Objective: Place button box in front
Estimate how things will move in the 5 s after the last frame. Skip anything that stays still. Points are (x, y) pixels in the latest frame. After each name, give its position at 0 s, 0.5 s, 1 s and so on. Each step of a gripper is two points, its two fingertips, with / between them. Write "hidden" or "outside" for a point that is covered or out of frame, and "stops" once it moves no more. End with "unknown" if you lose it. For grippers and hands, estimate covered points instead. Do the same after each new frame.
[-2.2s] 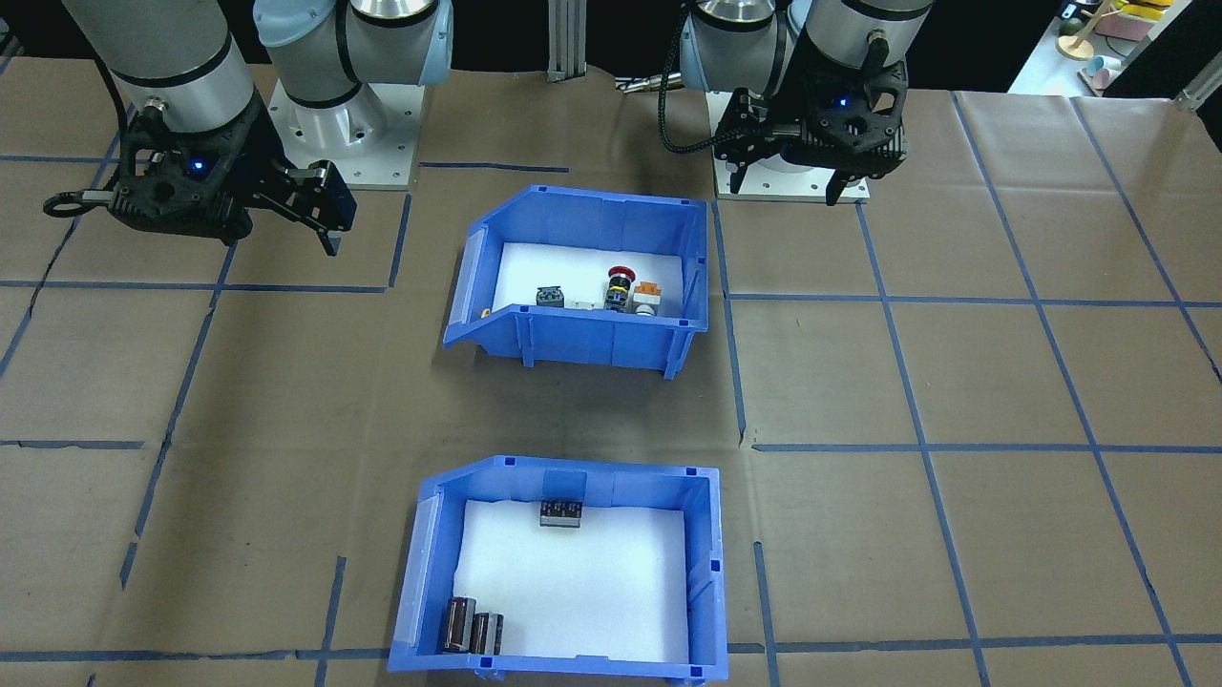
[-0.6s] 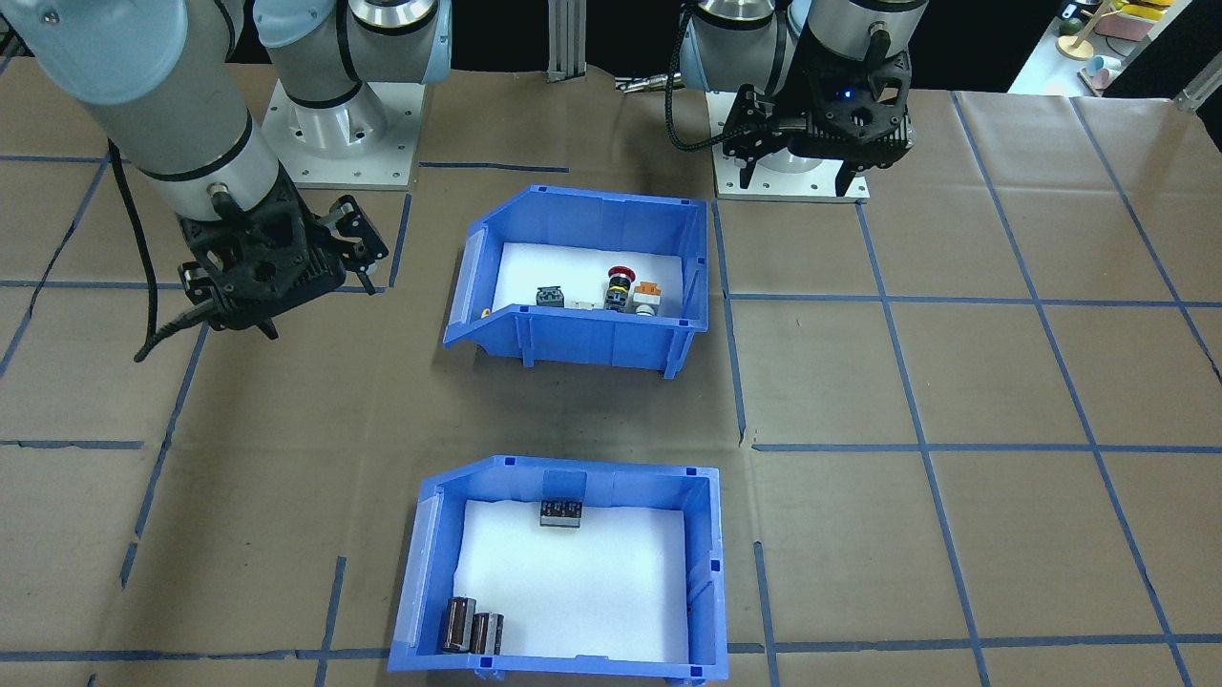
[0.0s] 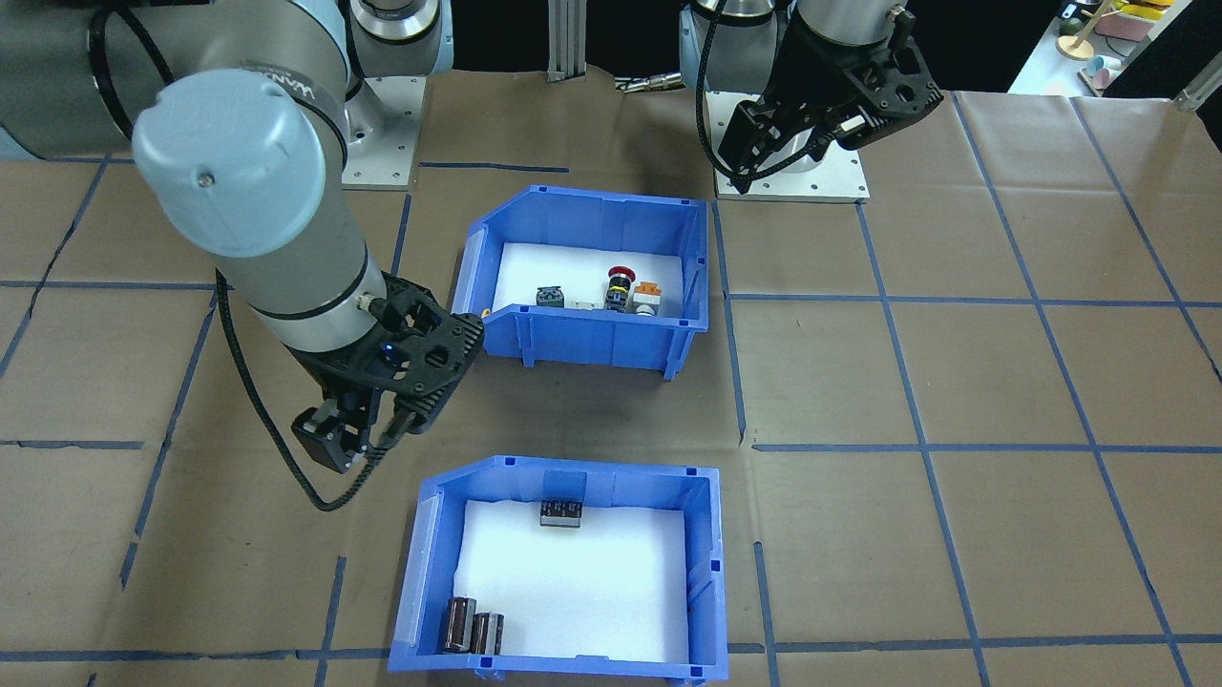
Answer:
blue bin with push buttons: (582, 281) (582, 281) (582, 281) (582, 281) (582, 281) (582, 281) (578, 284) (573, 288) (558, 349) (529, 482) (536, 572)
blue bin with black capacitors: (563, 569) (563, 569) (563, 569) (559, 572) (550, 579) (541, 586) (404, 548) (263, 509) (185, 468) (189, 425) (195, 385)
left gripper: (355, 464)/(420, 416) (497, 499)/(516, 459) (577, 511)/(585, 471) (606, 516)/(609, 480) (589, 516)/(591, 490) (572, 517)/(572, 500) (405, 477)/(407, 461) (232, 436)/(237, 421) (136, 395)/(142, 382) (137, 356)/(143, 344) (145, 316)/(150, 305)
right gripper: (739, 191)/(821, 160) (724, 184)/(784, 147) (671, 196)/(709, 157) (638, 208)/(661, 172) (630, 217)/(646, 188) (623, 225)/(631, 204) (608, 226)/(614, 209) (593, 227)/(597, 213) (574, 285)/(577, 273) (551, 416)/(553, 402) (552, 508)/(553, 492)

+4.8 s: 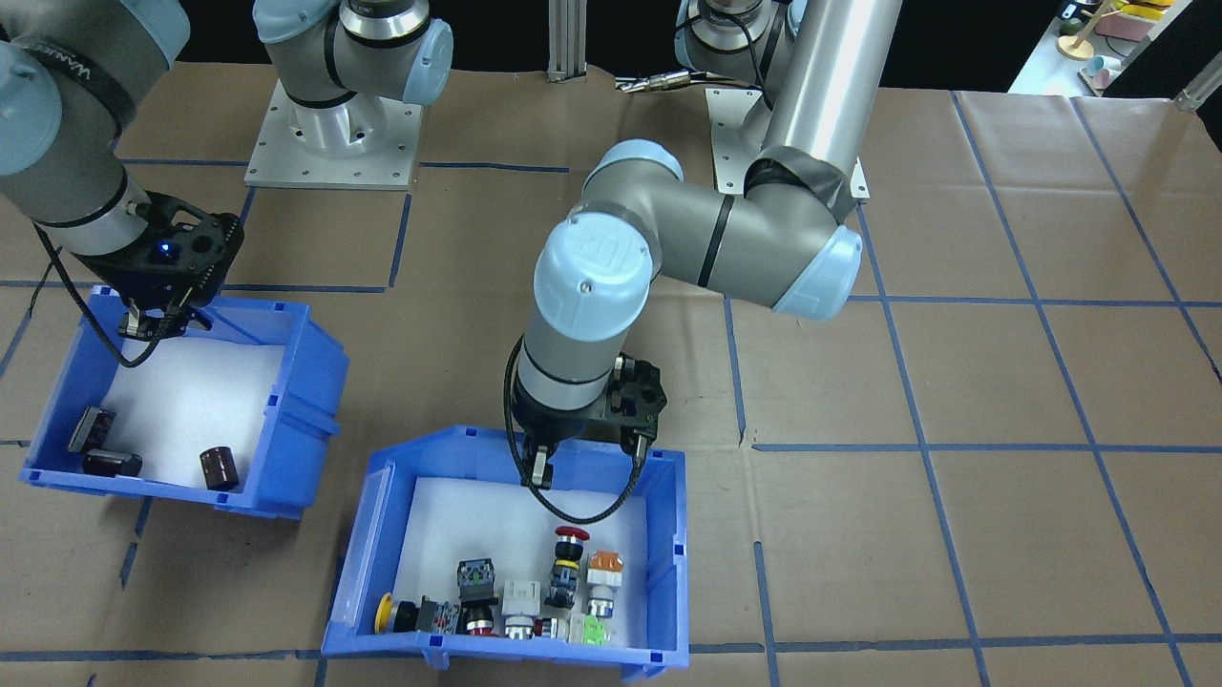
blue bin with push buttons: (514, 552) (560, 595) (575, 602) (570, 585) (567, 574) stops
blue bin with black capacitors: (191, 403) (200, 366) (218, 340) (240, 323) (272, 308) (323, 298) (374, 288) (435, 309) (479, 325) (499, 328) (504, 328)
left gripper: (137, 336)/(143, 324) (152, 295)/(157, 284) (177, 267)/(181, 255) (208, 247)/(211, 236) (253, 233)/(256, 221) (323, 226)/(326, 215) (393, 220)/(396, 209) (456, 245)/(457, 233) (497, 263)/(497, 251) (512, 268)/(512, 253) (480, 270)/(494, 242)
right gripper: (538, 485)/(540, 469) (567, 534)/(568, 517) (565, 537)/(567, 515) (542, 510)/(547, 480) (544, 458)/(562, 425) (593, 364)/(639, 333) (641, 269)/(715, 242) (698, 217)/(784, 213) (741, 192)/(832, 201) (764, 191)/(855, 194) (769, 191)/(861, 193)

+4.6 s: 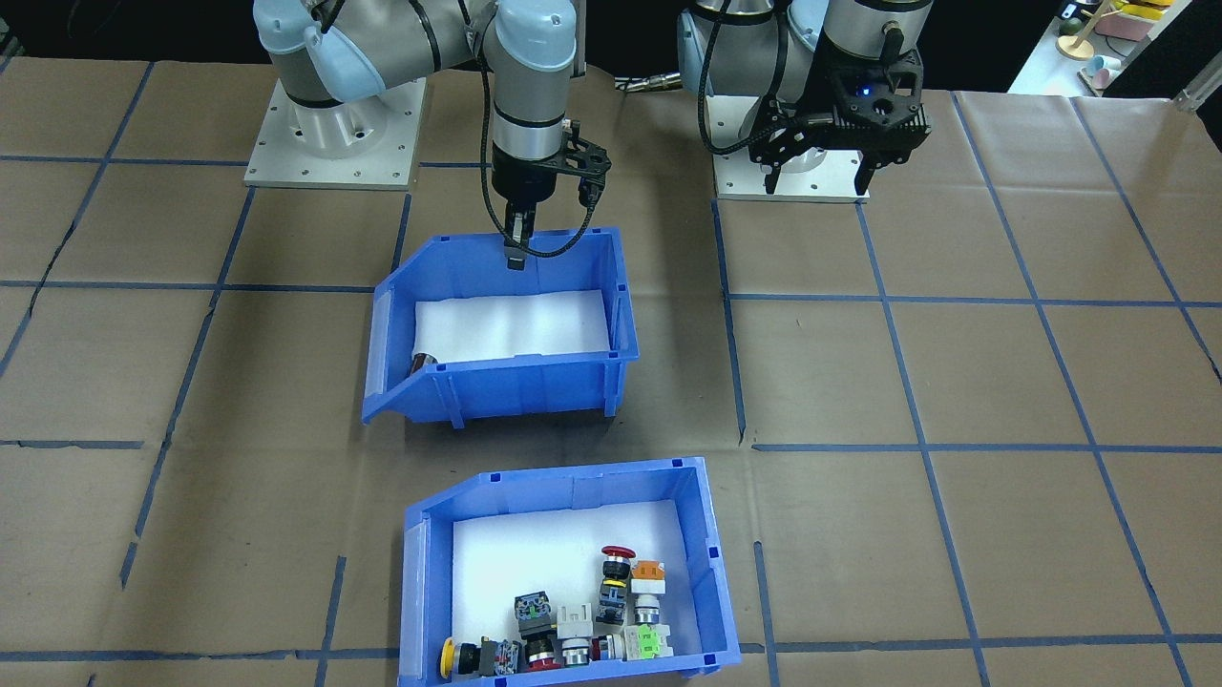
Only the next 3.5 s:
left gripper: (516, 269)/(516, 254) (469, 270)/(487, 238) (422, 271)/(458, 223) (348, 253)/(410, 214) (266, 230)/(356, 207) (227, 214)/(330, 204) (227, 202)/(328, 204) (227, 191)/(327, 204)

